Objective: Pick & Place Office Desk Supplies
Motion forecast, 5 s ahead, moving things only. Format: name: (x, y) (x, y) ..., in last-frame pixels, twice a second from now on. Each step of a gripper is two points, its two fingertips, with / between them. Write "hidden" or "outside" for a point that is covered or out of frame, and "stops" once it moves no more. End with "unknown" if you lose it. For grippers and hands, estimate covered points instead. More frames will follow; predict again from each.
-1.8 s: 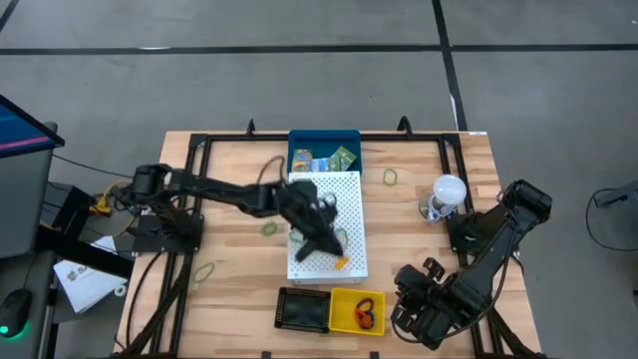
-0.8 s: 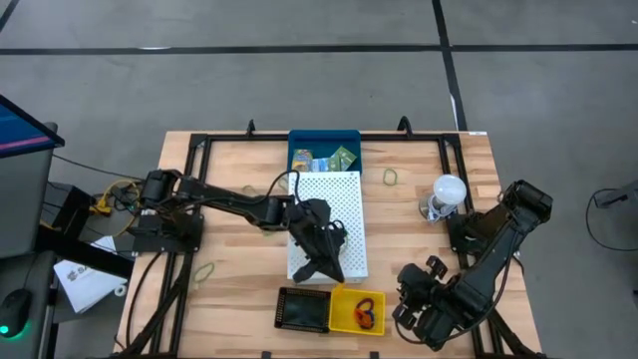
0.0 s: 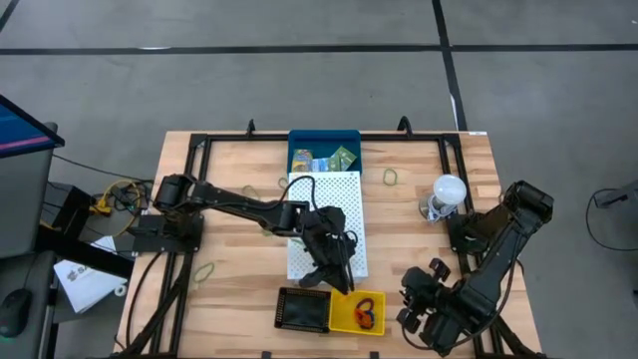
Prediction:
orange hair tie: (348, 297) (351, 299) (354, 308) (357, 317) stops
robot's left gripper: (346, 294)/(346, 294) (345, 297)/(345, 297) (348, 296)/(345, 299) (348, 295)/(345, 299) (351, 230)/(350, 235) (265, 176)/(266, 181) (260, 216)/(261, 220) (266, 219)/(267, 223) (267, 218)/(269, 223) (268, 221)/(270, 225) (272, 223)/(273, 225)
robot's right gripper: (399, 291)/(403, 285) (398, 289)/(402, 283) (398, 290)/(402, 284) (399, 290)/(402, 284) (397, 284)/(401, 278) (394, 278)/(398, 272) (391, 277)/(396, 271) stops

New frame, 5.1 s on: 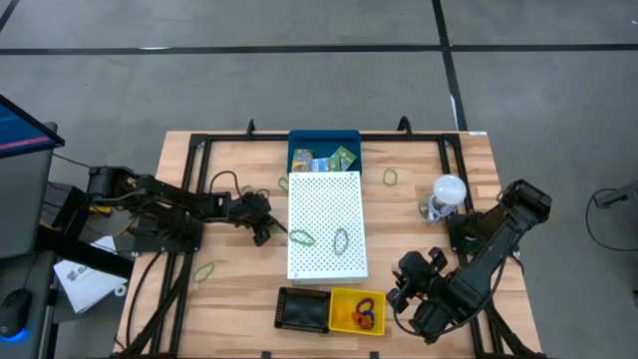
green hair tie: (273, 228) (276, 230) (268, 229) (285, 209) (350, 228) (376, 282) (367, 293) (366, 298) (364, 303) stops
robot's left gripper: (273, 223)/(274, 225) (277, 225)/(277, 225) (267, 233)/(267, 234) (290, 206)/(290, 207) (354, 227)/(354, 228) (380, 275)/(380, 275) (370, 287)/(370, 288) (367, 298)/(367, 298) (366, 301)/(365, 302) (368, 297)/(365, 305) (369, 296)/(366, 305)

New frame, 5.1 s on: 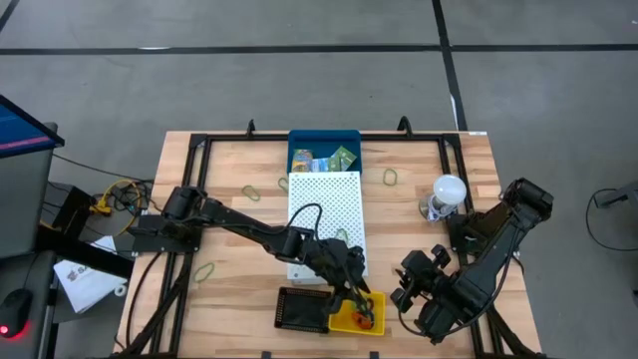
green rubber band: hidden (301, 237) (301, 237) (301, 237) (301, 237) (301, 237) (302, 237) (304, 239) (306, 233) (294, 243) (273, 302)
robot's left gripper: (370, 293)/(367, 302) (363, 204)/(363, 215) (264, 133)/(270, 139) (271, 215)/(272, 223) (297, 232)/(297, 242) (295, 229)/(295, 241) (293, 231)/(294, 239) (293, 235)/(293, 235) (299, 231)/(299, 231) (282, 237)/(282, 237) (254, 301)/(254, 301)
robot's right gripper: (396, 270)/(401, 265) (395, 266)/(400, 261) (393, 260)/(398, 255) (394, 259)/(399, 254) (397, 261)/(402, 256) (399, 262)/(404, 257) (398, 263)/(403, 258) (398, 263)/(403, 258) (396, 260)/(401, 255) (393, 248)/(399, 244) (397, 260)/(402, 255)

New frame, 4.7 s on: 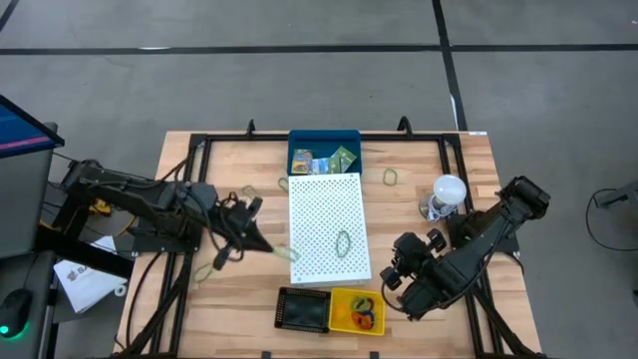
green rubber band: (285, 253) (264, 334) (287, 324) (296, 314) (301, 312) stops
robot's left gripper: (272, 253)/(272, 253) (244, 336)/(244, 336) (286, 322)/(286, 322) (289, 317)/(289, 317) (286, 312)/(288, 317) (285, 307)/(290, 319) (282, 292)/(285, 307) (278, 241)/(282, 257) (257, 188)/(264, 201) (261, 174)/(269, 184) (266, 169)/(274, 178)
robot's right gripper: (393, 250)/(398, 245) (398, 274)/(403, 268) (399, 297)/(403, 291) (400, 300)/(404, 294) (400, 300)/(404, 294) (401, 299)/(404, 293) (398, 254)/(404, 249) (371, 180)/(376, 176) (389, 147)/(395, 146) (394, 167)/(400, 164) (393, 173)/(400, 171)

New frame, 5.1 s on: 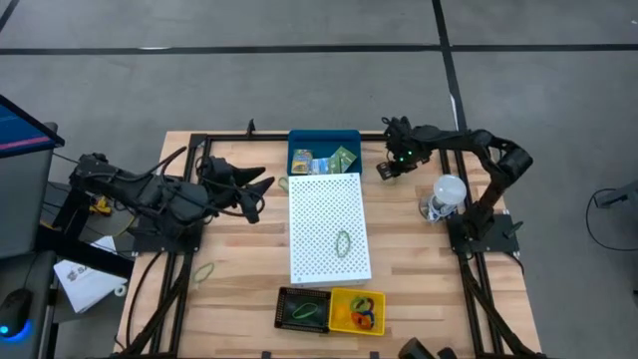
green rubber band: (390, 177) (390, 177) (385, 174) (380, 172) (366, 207) (341, 272) (321, 317) (311, 316) (311, 310) stops
robot's left gripper: (266, 168)/(274, 177) (268, 169)/(276, 178) (269, 172)/(277, 181) (270, 172)/(277, 183) (274, 179)/(280, 192) (271, 176)/(278, 187) (270, 174)/(277, 185) (270, 183)/(276, 195) stops
robot's right gripper: (391, 175)/(398, 172) (392, 177)/(396, 175) (390, 175)/(390, 175) (383, 156)/(383, 156) (373, 190)/(373, 190) (345, 267)/(345, 267) (324, 318)/(324, 318) (312, 313)/(312, 313) (313, 304)/(313, 304) (312, 306)/(316, 300) (311, 305)/(316, 298)

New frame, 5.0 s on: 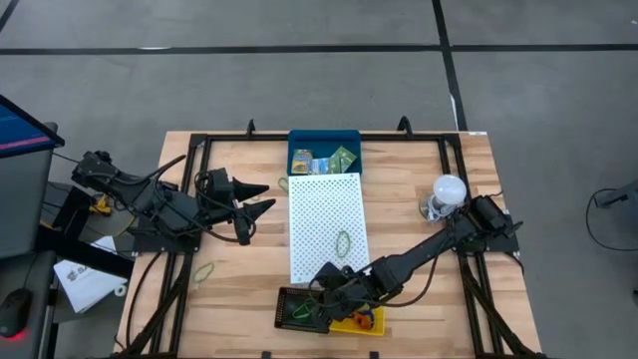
green rubber band: (343, 243) (343, 243) hidden hidden hidden hidden hidden (367, 314) (333, 314) (312, 314) (312, 312)
robot's left gripper: (270, 187)/(276, 199) (270, 187)/(276, 199) (270, 187)/(276, 199) (270, 187)/(276, 199) (270, 187)/(276, 200) (270, 187)/(276, 200) (270, 187)/(276, 200) (270, 187)/(276, 200) (274, 192)/(280, 205) (279, 198)/(285, 211) (279, 198)/(285, 211)
robot's right gripper: (311, 305)/(316, 298) (332, 278)/(338, 272) (345, 236)/(352, 231) (344, 239)/(351, 234) (347, 238)/(349, 237) (345, 239)/(345, 239) (345, 239)/(345, 239) (355, 279)/(355, 279) (318, 317)/(318, 317) (315, 312)/(315, 312) (311, 307)/(311, 307)

